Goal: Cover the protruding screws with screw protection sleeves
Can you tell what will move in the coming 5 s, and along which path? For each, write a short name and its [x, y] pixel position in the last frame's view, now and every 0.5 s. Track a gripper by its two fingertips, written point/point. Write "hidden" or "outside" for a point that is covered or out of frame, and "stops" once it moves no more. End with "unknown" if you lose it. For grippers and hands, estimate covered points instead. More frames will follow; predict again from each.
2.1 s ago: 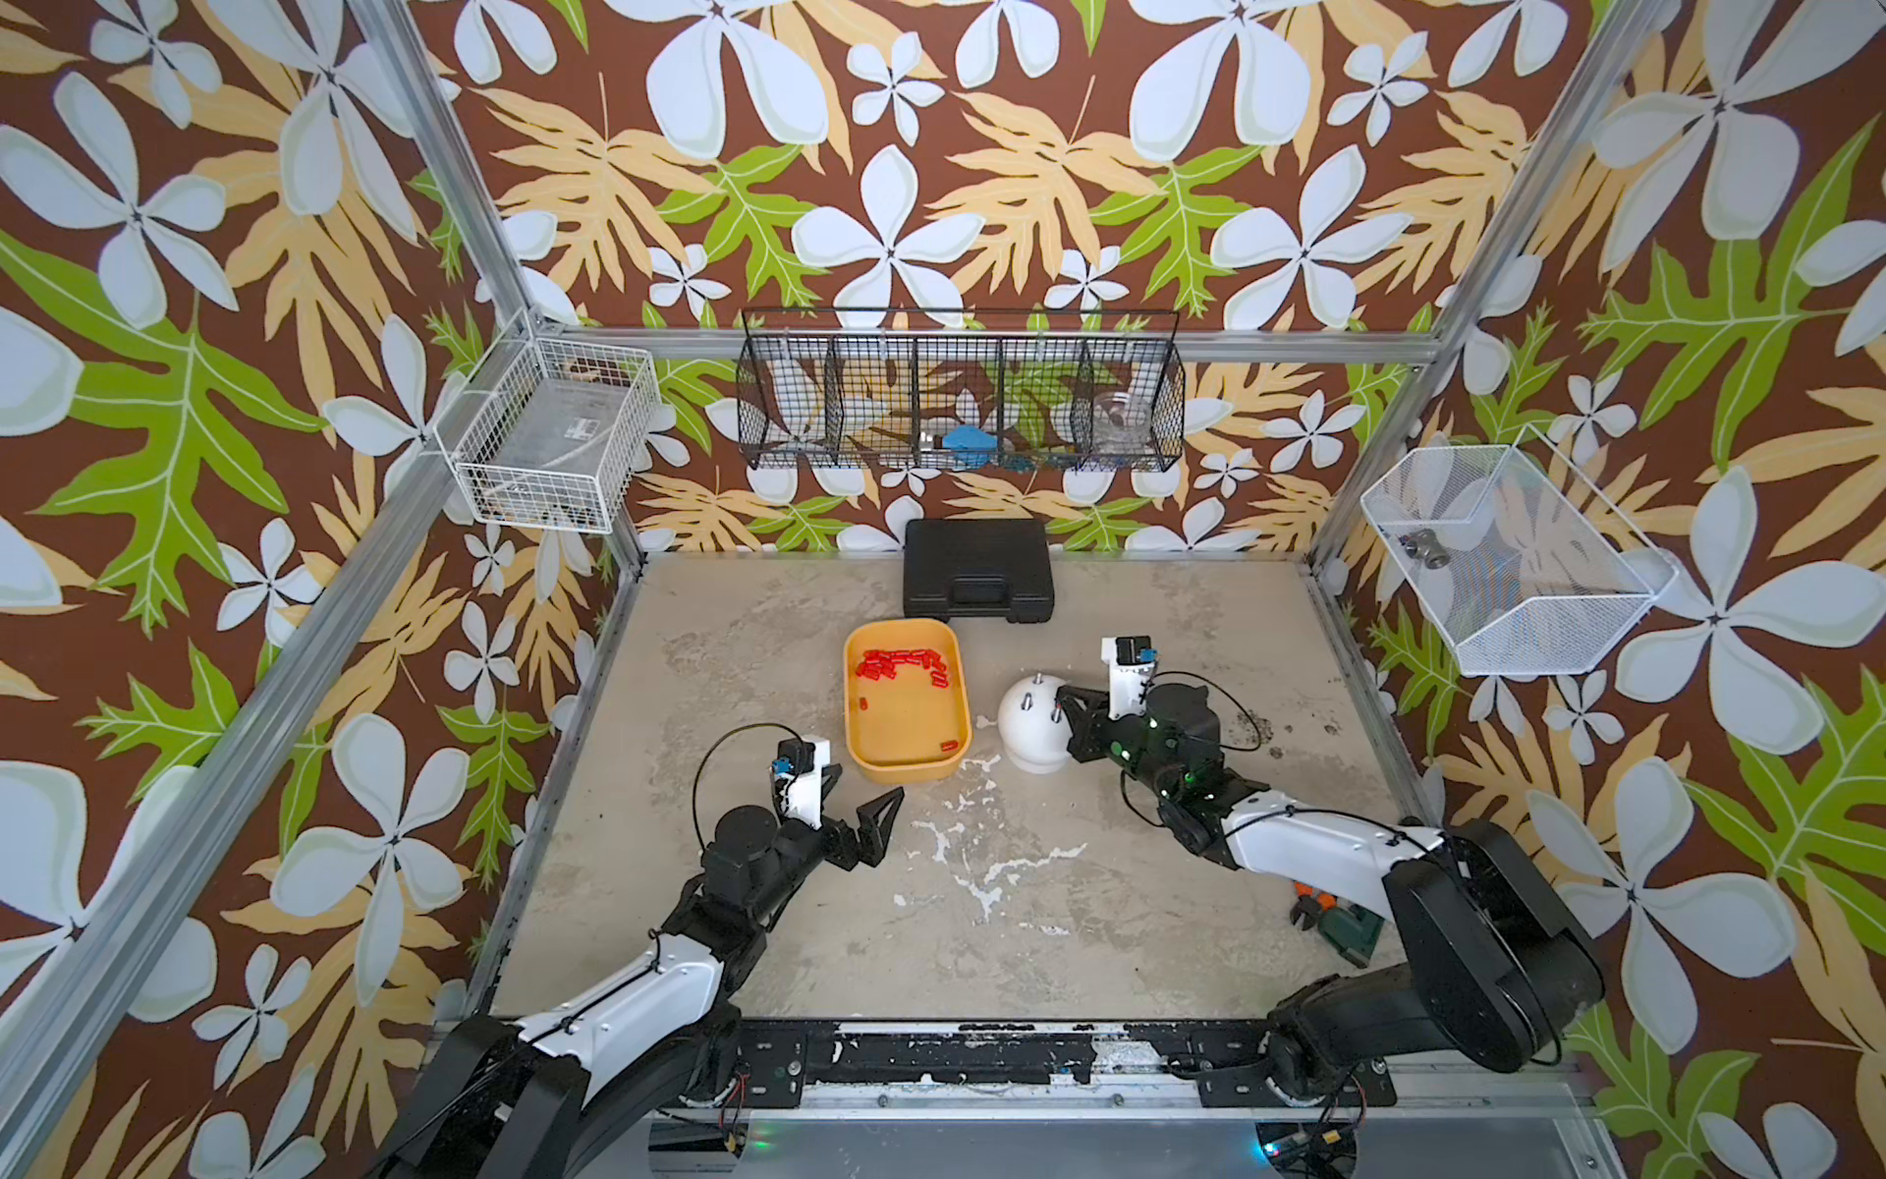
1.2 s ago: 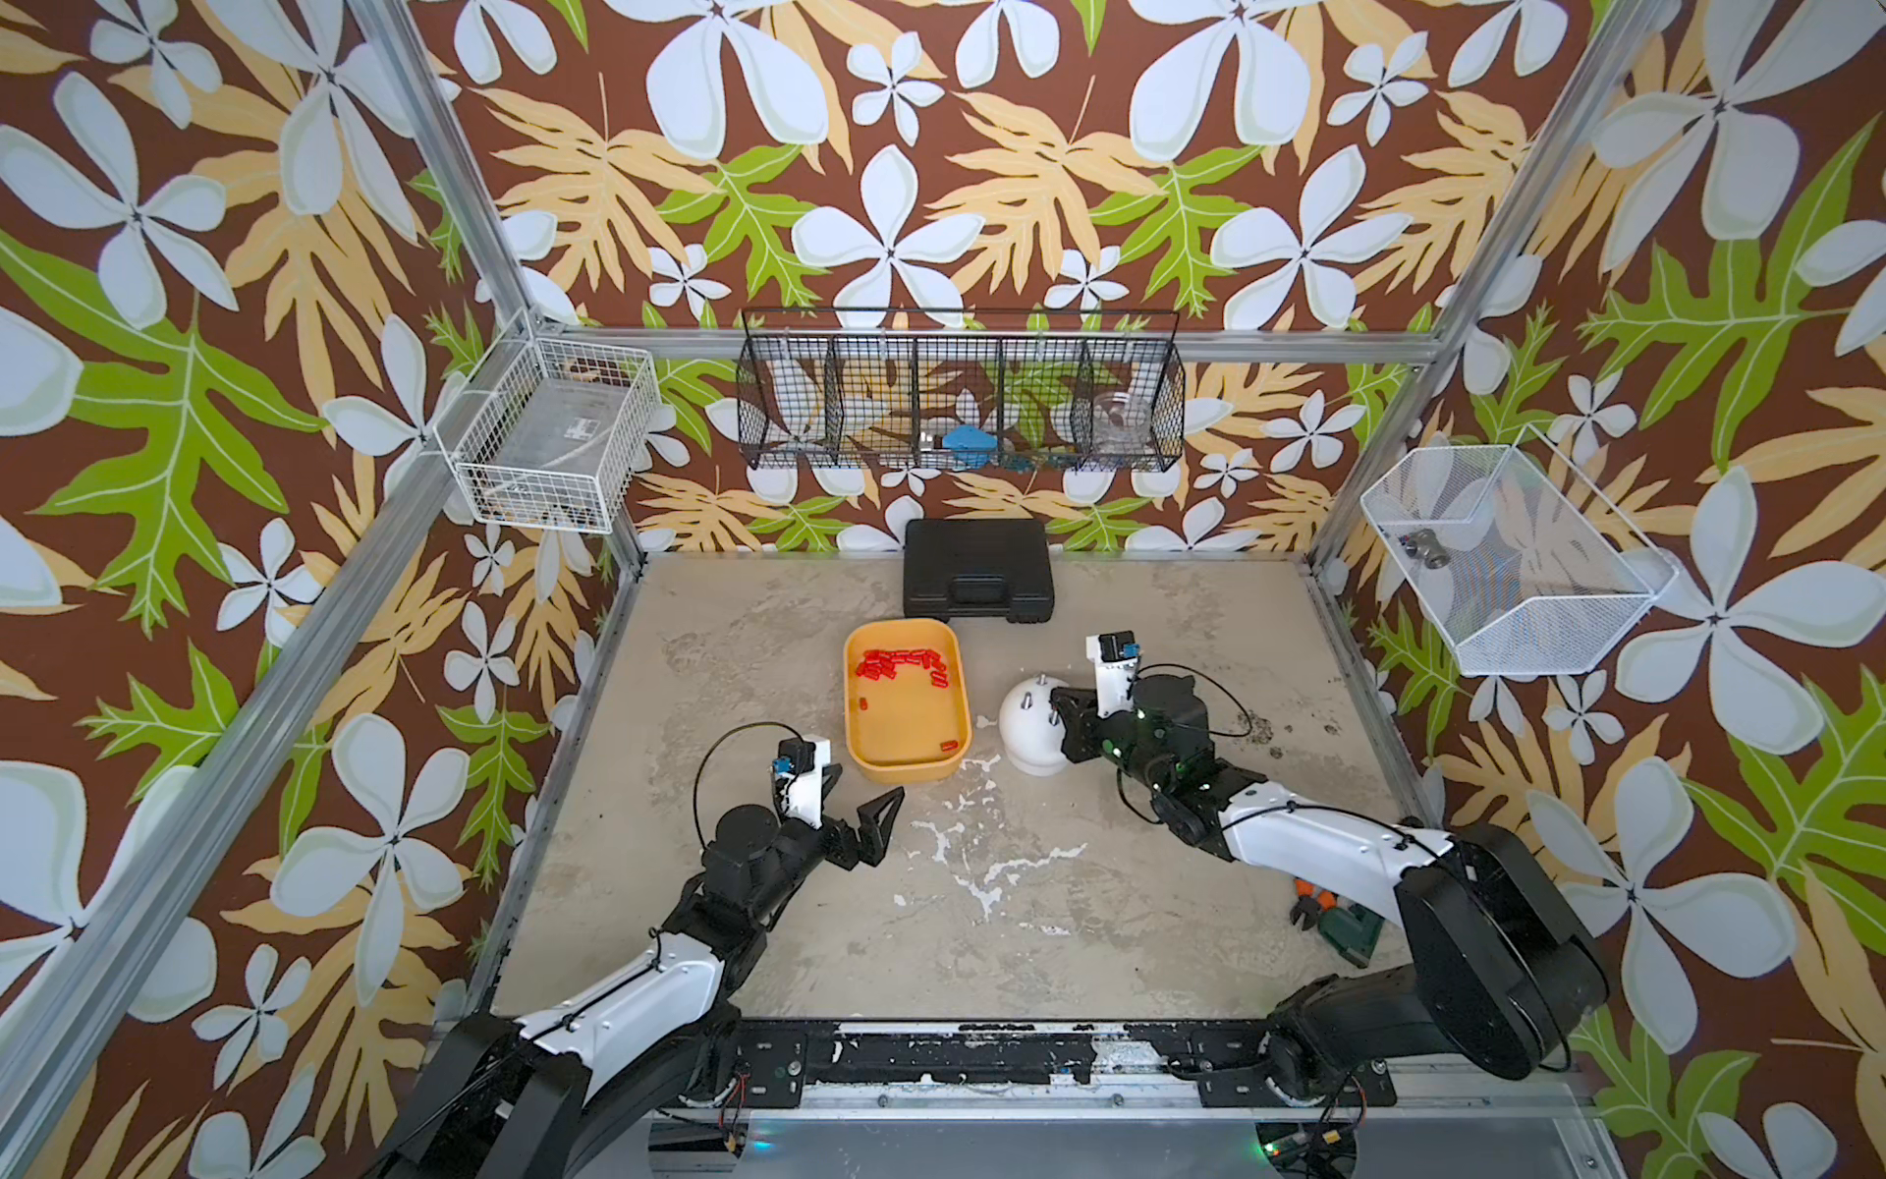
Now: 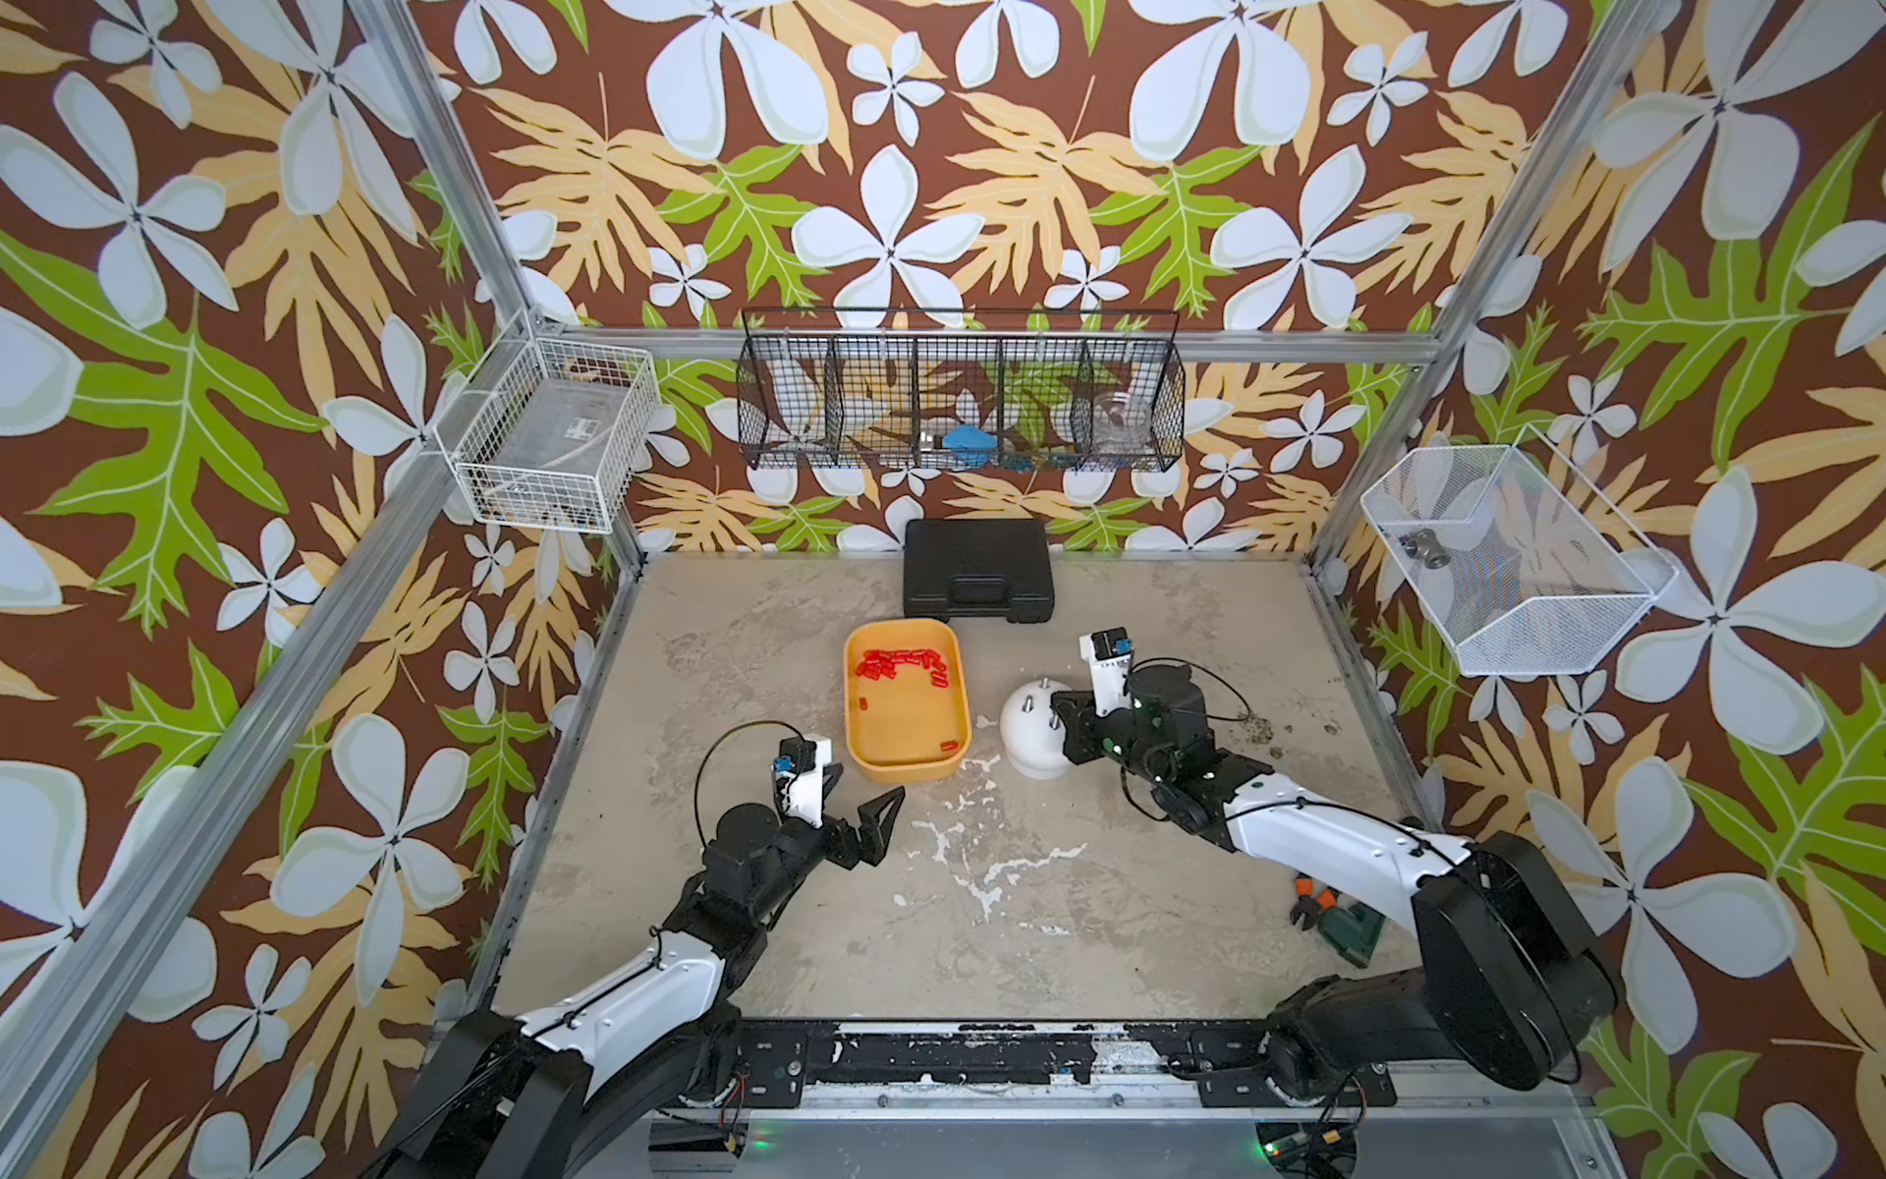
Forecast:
red screw protection sleeve: [1052, 707] [1052, 710] [1052, 713] [1045, 770] [1037, 840] [1031, 896] hidden hidden hidden [1014, 911] [1014, 908]
robot's left gripper: [844, 768]/[902, 791] [844, 769]/[902, 792] [844, 769]/[902, 792] [844, 768]/[902, 791] [899, 747]/[944, 766] [904, 820]/[945, 836] [989, 862]/[1011, 918] [1029, 886]/[1033, 929] [1040, 888]/[1043, 918] [1009, 853]/[1025, 893] [873, 799]/[917, 816]
robot's right gripper: [1052, 700]/[1055, 699] [1053, 708]/[1063, 705] [1055, 717]/[1064, 714] [1061, 688]/[1077, 684] [1081, 701]/[1097, 700] [1057, 838]/[1067, 835] [1107, 807]/[1120, 805] [1144, 793]/[1160, 790] [1150, 787]/[1170, 785] [1151, 778]/[1172, 776] [1041, 835]/[1065, 836]

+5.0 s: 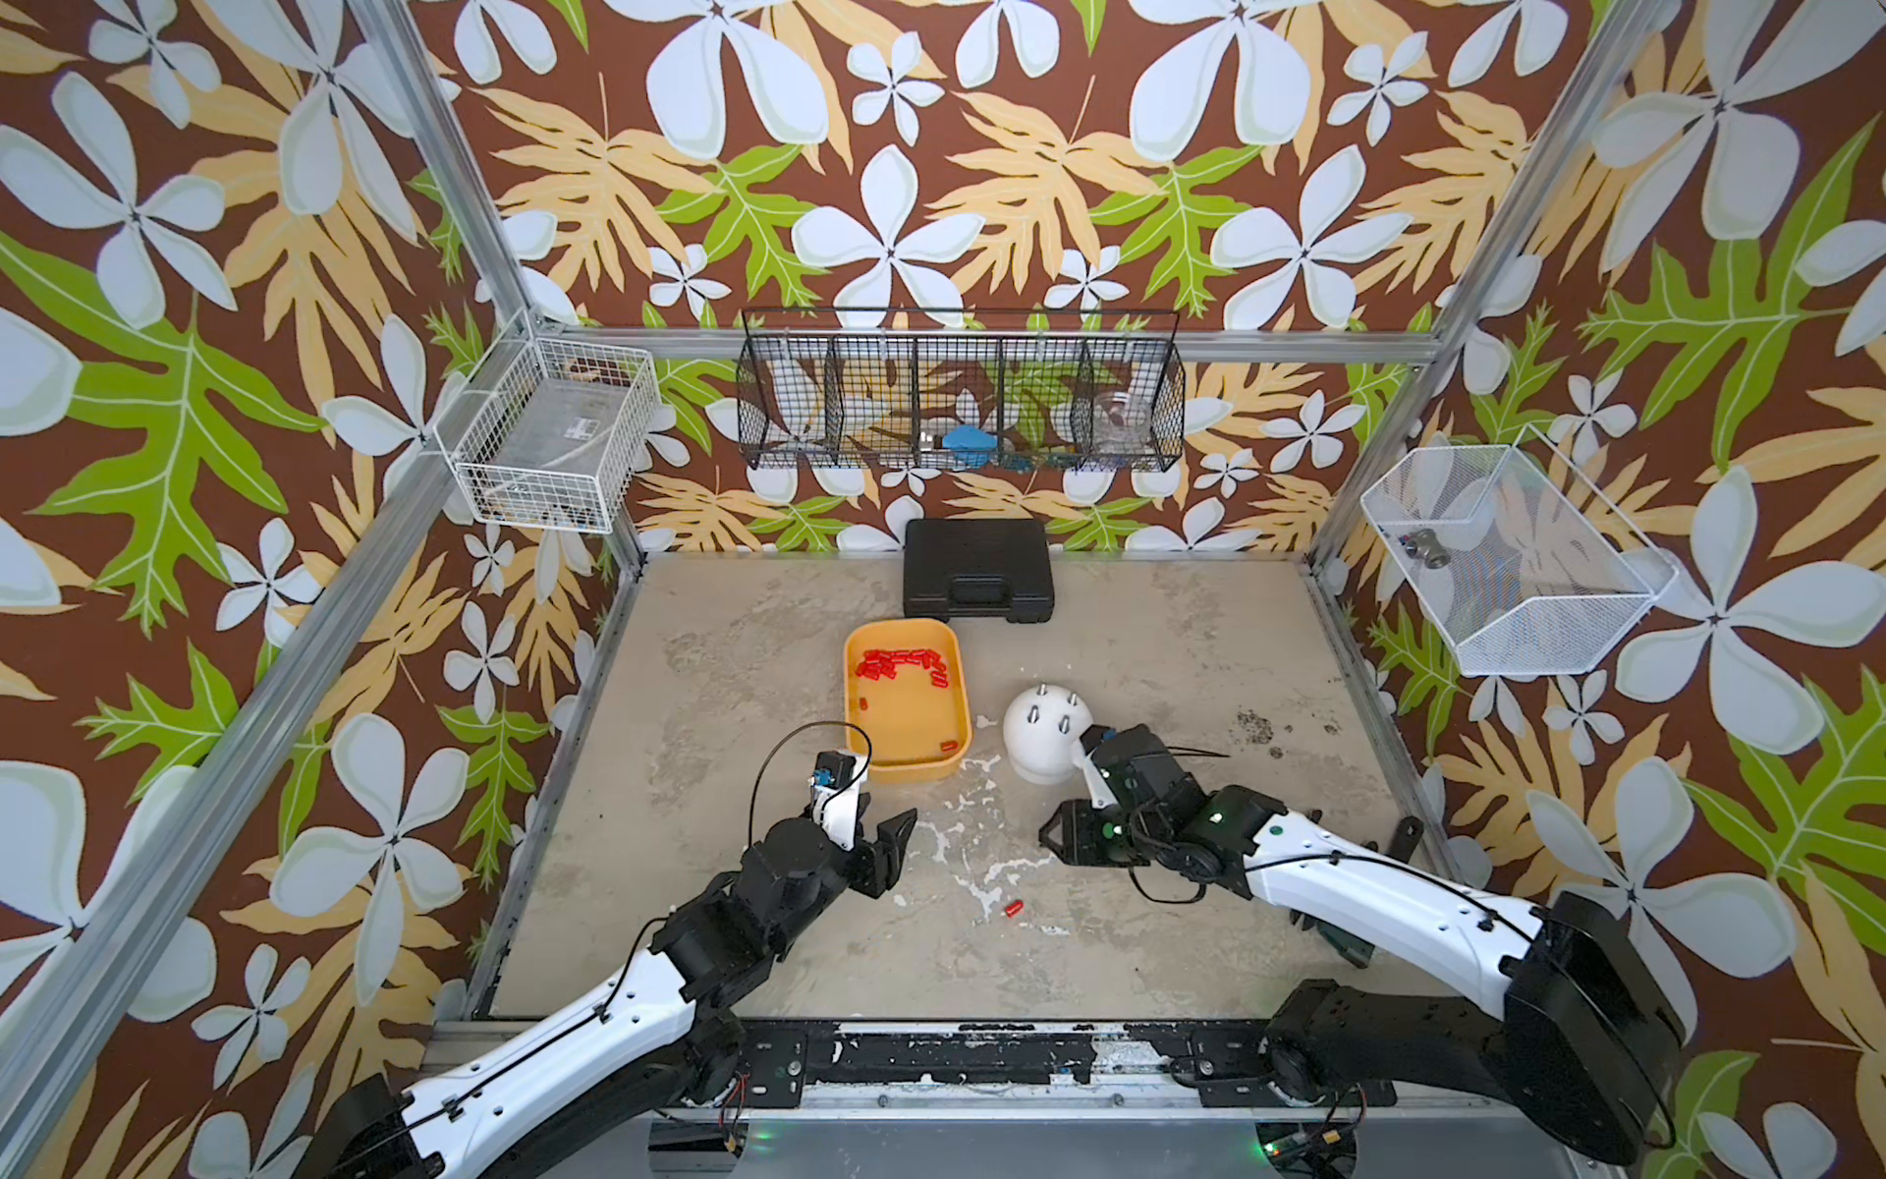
red screw protection sleeve: [1014, 908] [1014, 908] [1011, 910] [1011, 915] [994, 907] [993, 902] [986, 902] [980, 905] [975, 905] hidden [1027, 764]
robot's left gripper: [873, 799]/[917, 816] [855, 820]/[899, 837] [854, 818]/[898, 839] [856, 821]/[900, 843] [858, 822]/[902, 845] [862, 826]/[905, 849] [863, 825]/[907, 849] [865, 827]/[908, 851] [866, 827]/[909, 850] [865, 813]/[910, 837] [931, 795]/[963, 846]
robot's right gripper: [1041, 835]/[1065, 836] [1006, 890]/[1035, 897] [998, 892]/[1025, 899] [1014, 917]/[1040, 925] [993, 907]/[1016, 914] [996, 886]/[1022, 890] [985, 888]/[1005, 889] [977, 893]/[987, 893] [975, 890]/[976, 890] [960, 821]/[961, 821] [1035, 744]/[1035, 744]

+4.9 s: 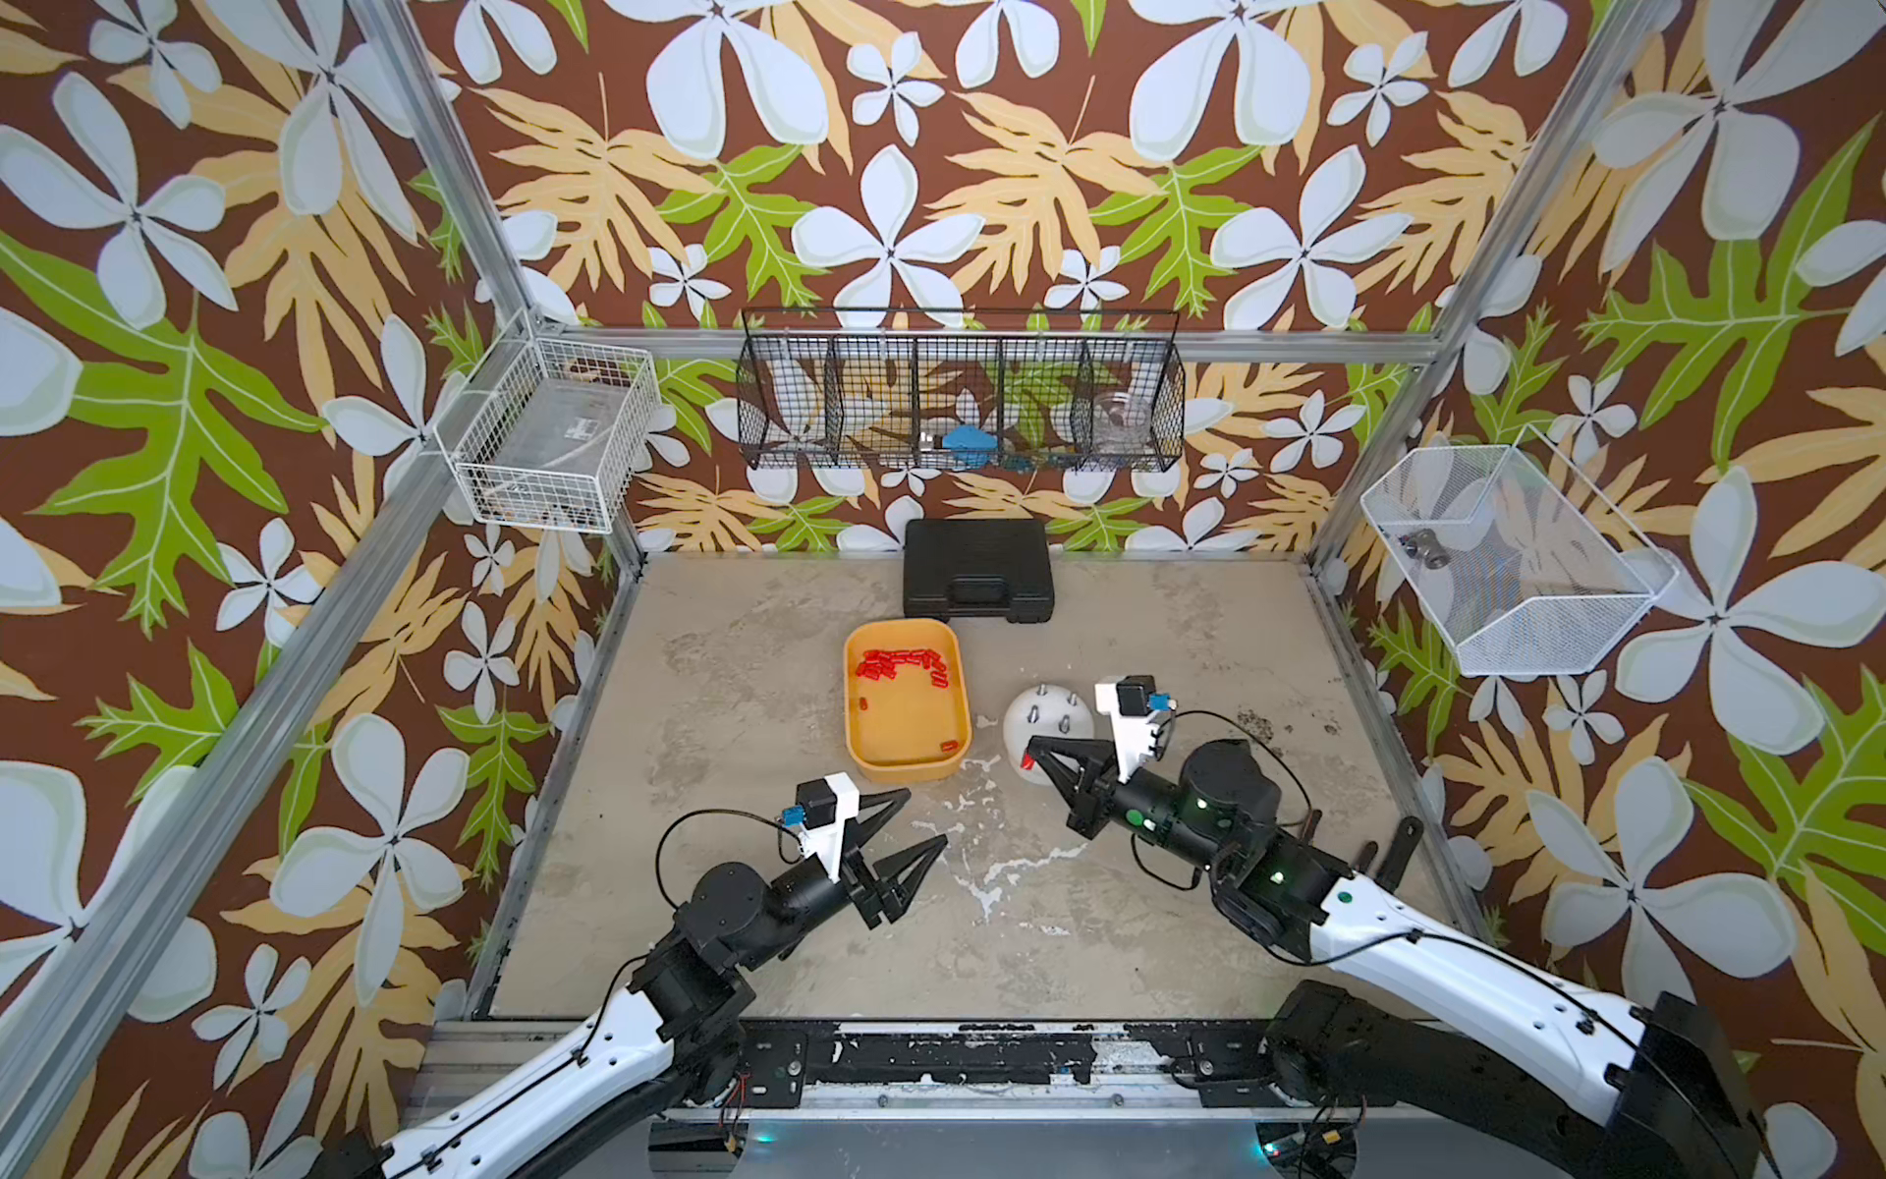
red screw protection sleeve: [1025, 763] [1031, 767] [1033, 780] [1019, 808] [1019, 805] [1014, 802] [1003, 805] [993, 805] [988, 805] [987, 802] [990, 785]
robot's left gripper: [911, 794]/[945, 838] [985, 798]/[1017, 857] [1000, 776]/[1029, 828] [1017, 783]/[1041, 830] [1028, 799]/[1036, 815] [1027, 802]/[1029, 805] [1013, 806]/[1015, 808] [998, 802]/[999, 805] stops
robot's right gripper: [1028, 745]/[1029, 745] [1045, 742]/[1046, 741] [1039, 769]/[1039, 768] [1023, 791]/[1023, 790] [1022, 788]/[1022, 787] [1020, 786]/[1020, 785] [1025, 793]/[1037, 733] [1005, 822]/[1008, 775] [989, 811]/[993, 773] [987, 798]/[989, 780] [989, 787]/[990, 785]

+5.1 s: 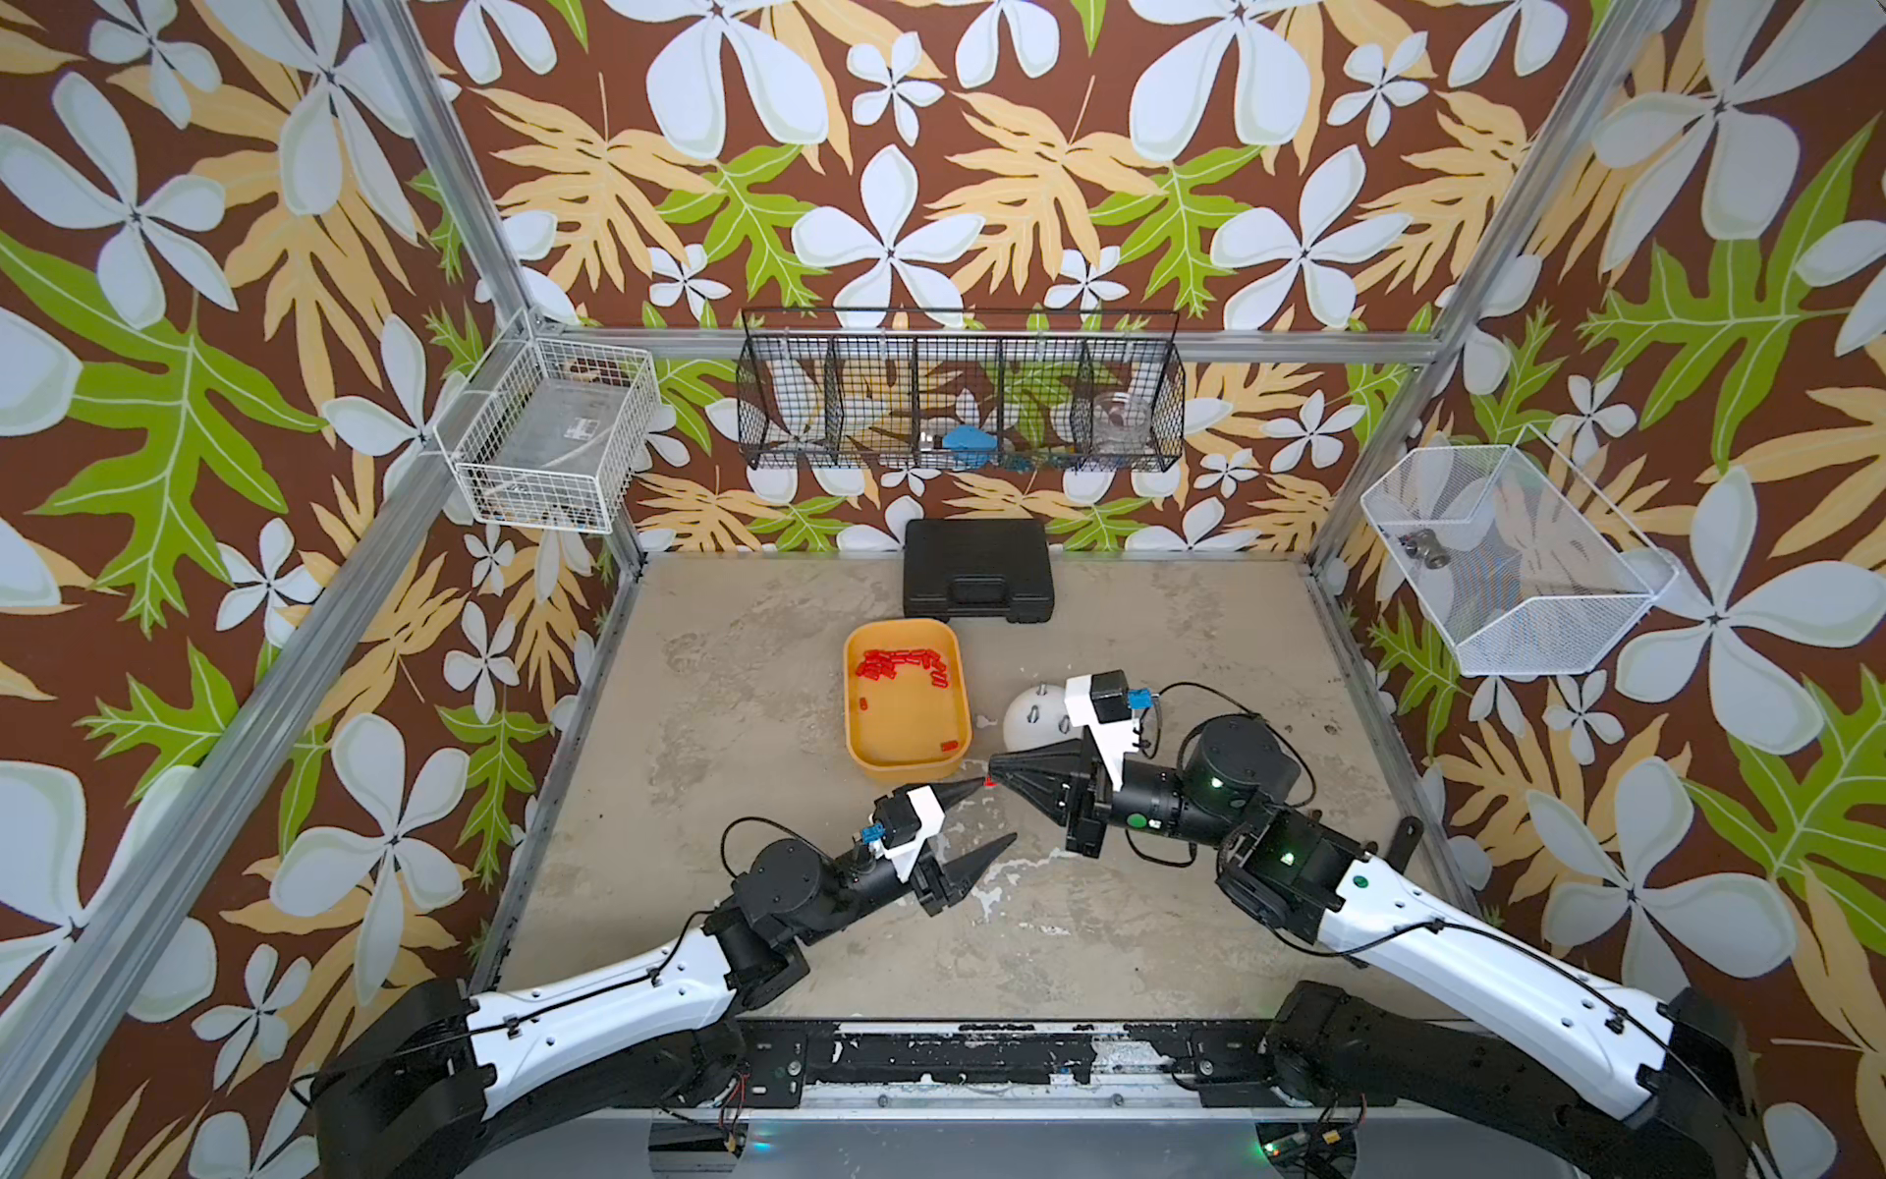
robot's left gripper: [985, 781]/[1014, 833] [964, 765]/[1001, 813] [974, 766]/[999, 799] [984, 775]/[998, 794] [991, 785]/[993, 787] [984, 779]/[985, 781] [984, 780]/[986, 782] [985, 781]/[987, 783] [987, 782]/[988, 784] [969, 764]/[1003, 807] [974, 770]/[997, 800]
robot's right gripper: [990, 769]/[990, 767] [973, 773]/[973, 772] [979, 782]/[980, 781] [974, 790]/[975, 788] [973, 789]/[973, 788] [973, 813]/[991, 776] [972, 800]/[984, 771] [970, 789]/[974, 779] stops

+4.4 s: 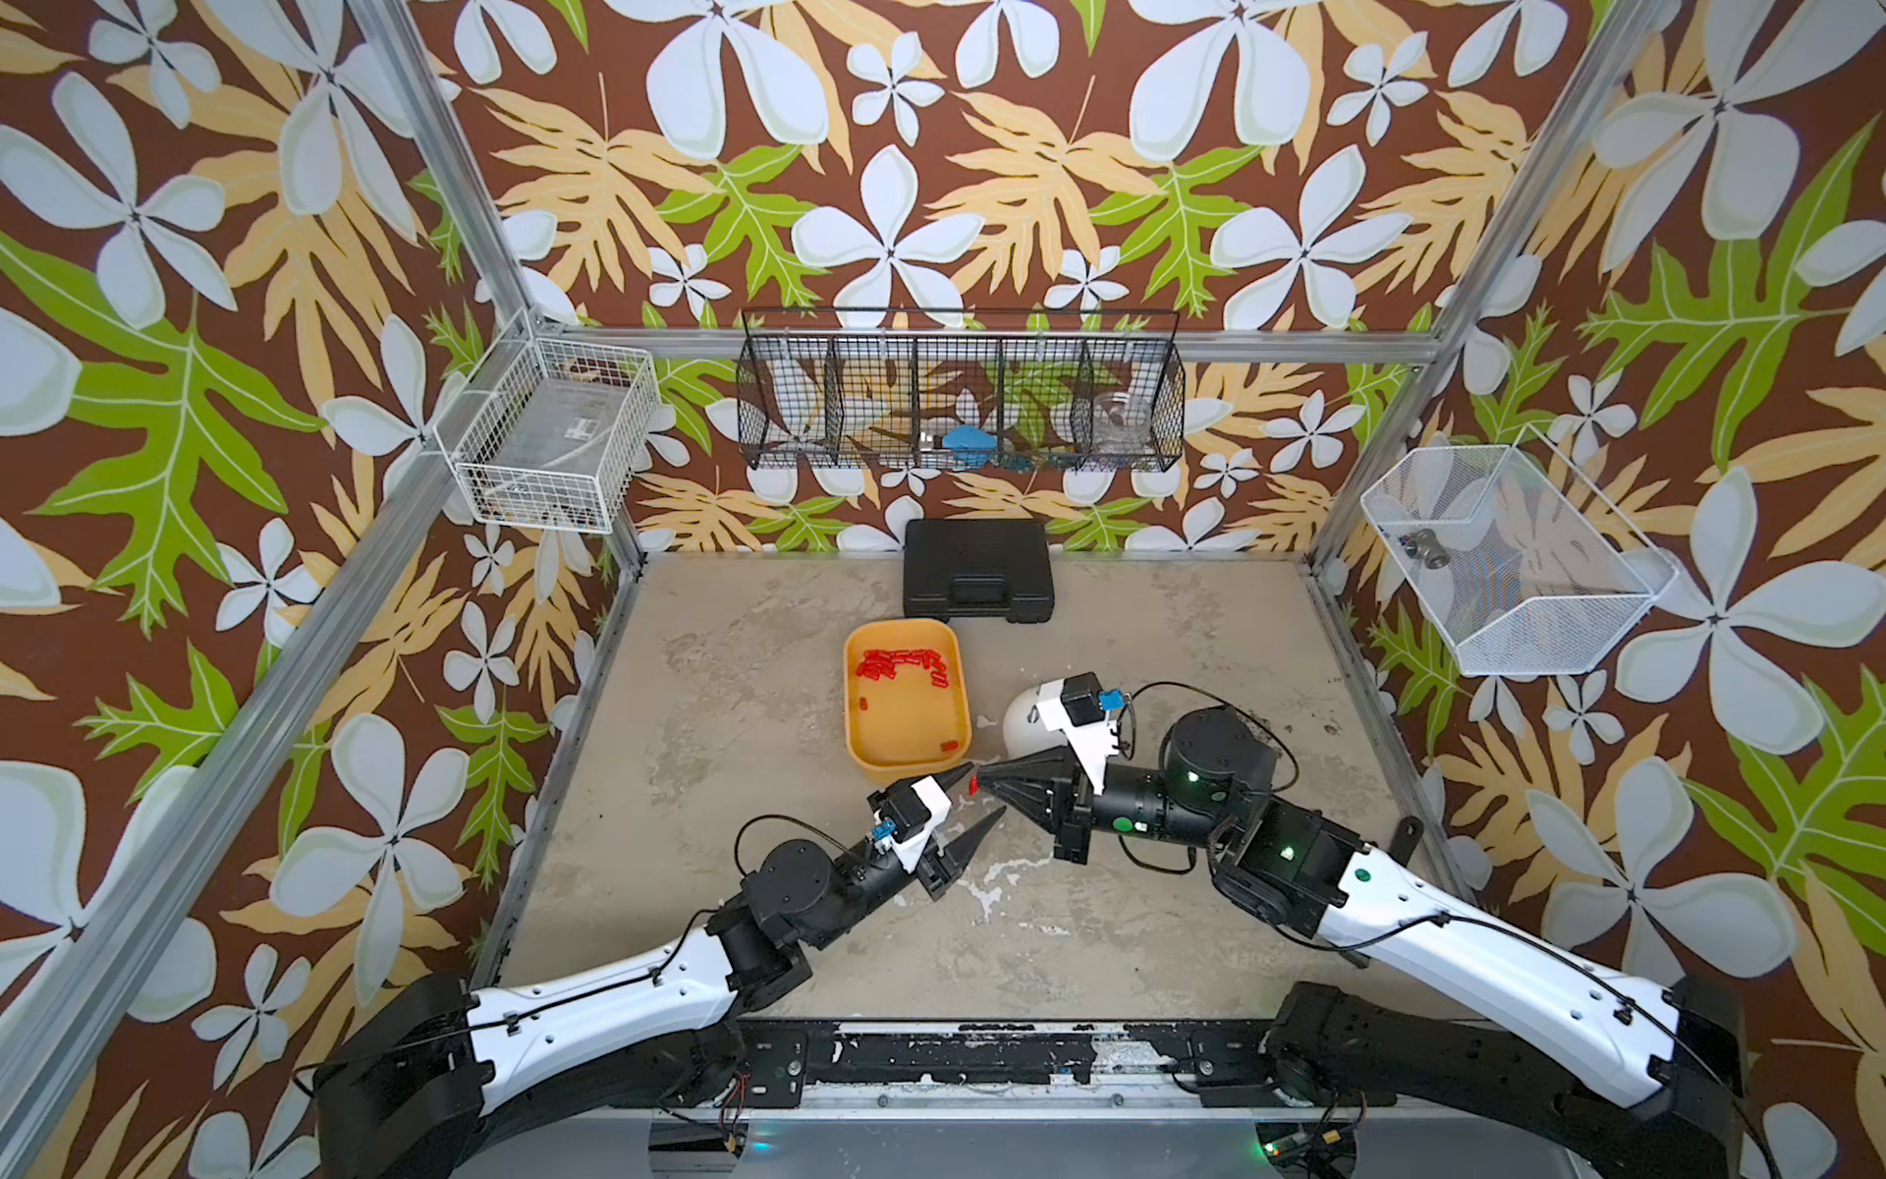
red screw protection sleeve: [972, 787] [998, 761] [1024, 736] [1049, 710] [1068, 707] [1075, 707] [1072, 708] [1069, 711] [1067, 713] stops
robot's left gripper: [971, 766]/[1002, 806] [973, 769]/[997, 800] [952, 769]/[987, 807] [900, 787]/[939, 819] [904, 791]/[940, 823] [910, 789]/[947, 822] stops
robot's right gripper: [978, 778]/[978, 778] [979, 782]/[979, 781] [1000, 751]/[1001, 751] [1051, 700]/[1052, 699] [1076, 697]/[1077, 697] [1079, 698]/[1080, 698] [1076, 700]/[1077, 700] [1074, 701]/[1075, 701] [1073, 705]/[1073, 705] [1067, 709]/[1067, 709] [1060, 713]/[1061, 713]

